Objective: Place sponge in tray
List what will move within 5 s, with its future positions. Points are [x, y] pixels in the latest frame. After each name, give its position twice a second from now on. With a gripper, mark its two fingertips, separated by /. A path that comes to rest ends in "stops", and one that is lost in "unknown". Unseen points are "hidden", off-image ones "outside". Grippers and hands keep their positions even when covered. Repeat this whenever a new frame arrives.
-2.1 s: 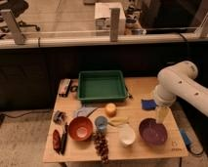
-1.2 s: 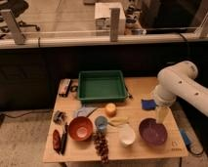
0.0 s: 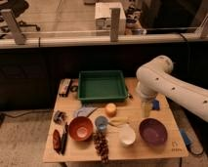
robot's right gripper: [147, 115]/[139, 92] [136, 111]/[128, 89] [132, 108]/[123, 87] [122, 106]/[113, 86] [116, 104]/[107, 85] [111, 103]/[102, 84] [111, 102]/[104, 83] [131, 103]/[124, 84] [149, 104]/[143, 86] [155, 103]/[148, 85] [148, 102]/[142, 84]

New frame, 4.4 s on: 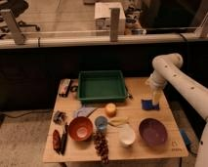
blue sponge: [150, 105] [150, 105] [150, 105] [150, 105] [150, 105] [150, 105] [150, 105] [150, 105] [149, 104] [147, 103] [145, 103]
robot's right gripper: [156, 103]/[149, 85] [148, 102]/[142, 85] [147, 100]/[141, 83] [145, 99]/[139, 82] [146, 102]/[140, 85] [151, 108]/[146, 92] [153, 112]/[149, 97] [153, 108]/[151, 103] [152, 105]/[152, 105] [152, 104]/[152, 103] [153, 104]/[152, 102]

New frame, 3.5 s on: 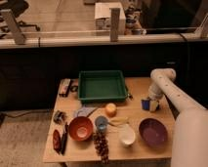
blue sponge: [150, 105] [149, 104] [147, 103] [145, 103] [144, 102] [142, 102] [140, 101] [138, 101] [137, 100] [135, 99] [133, 99]
robot's right gripper: [153, 108]/[151, 103] [152, 105]/[152, 105] [152, 104]/[152, 103] [153, 104]/[152, 102] [152, 103]/[151, 101] [148, 101]/[147, 99] [145, 100]/[144, 98] [141, 100]/[139, 98] [139, 101]/[137, 97] [138, 101]/[135, 97] [135, 101]/[133, 99]

